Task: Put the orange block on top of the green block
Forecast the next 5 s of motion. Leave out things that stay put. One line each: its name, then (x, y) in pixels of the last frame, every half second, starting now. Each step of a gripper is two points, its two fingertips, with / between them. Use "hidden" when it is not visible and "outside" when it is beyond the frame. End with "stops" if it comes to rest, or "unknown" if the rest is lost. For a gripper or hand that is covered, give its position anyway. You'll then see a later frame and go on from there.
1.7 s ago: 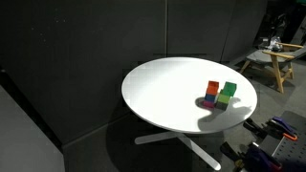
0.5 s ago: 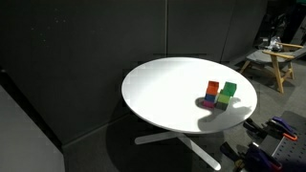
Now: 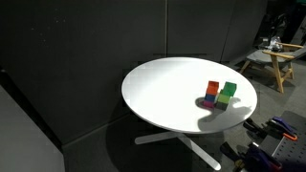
gripper: (280, 37)/(268, 46) (280, 37)/(268, 46) (280, 37)/(268, 46) (278, 37)/(266, 46) (262, 35)/(251, 43) (249, 37)/(240, 42) (247, 39)/(238, 44) (247, 39)/(238, 44) (243, 40)/(235, 45) (238, 47)/(233, 51) (237, 52)/(234, 57)

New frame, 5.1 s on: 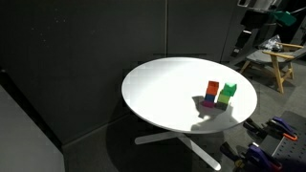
gripper: (236, 52)/(233, 57) (230, 54)/(226, 60) (222, 52)/(218, 58) (218, 54)/(214, 60) (218, 54)/(214, 60) (218, 60)/(214, 66) (216, 66)/(213, 73) (214, 71)/(212, 78) (215, 73)/(213, 81) (217, 76)/(215, 83) (216, 79)/(215, 86)

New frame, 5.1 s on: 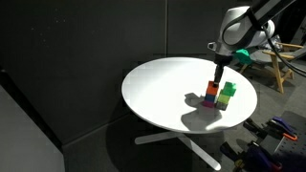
orange block: (212, 88) (212, 88) (212, 87) (210, 82) (213, 78) (217, 73) (222, 73) (226, 73) (231, 74) stops
gripper: (216, 79)/(215, 87) (217, 82)/(216, 89) (216, 84)/(216, 89) (214, 80)/(214, 85) (217, 75)/(217, 80) (221, 71)/(221, 75) (226, 69)/(226, 74) (232, 71)/(232, 76) (235, 72)/(235, 77) stops

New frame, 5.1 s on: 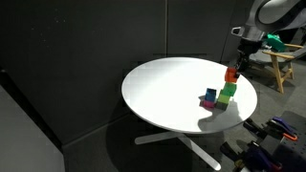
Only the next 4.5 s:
orange block: (231, 75) (231, 78) (231, 80) stops
gripper: (236, 73)/(236, 78) (235, 75)/(236, 80) (236, 76)/(236, 81) (236, 73)/(237, 81) (235, 72)/(236, 79) (236, 67)/(237, 75) (240, 64)/(240, 71) (248, 65)/(245, 72) (265, 64)/(261, 70) (270, 57)/(264, 63)

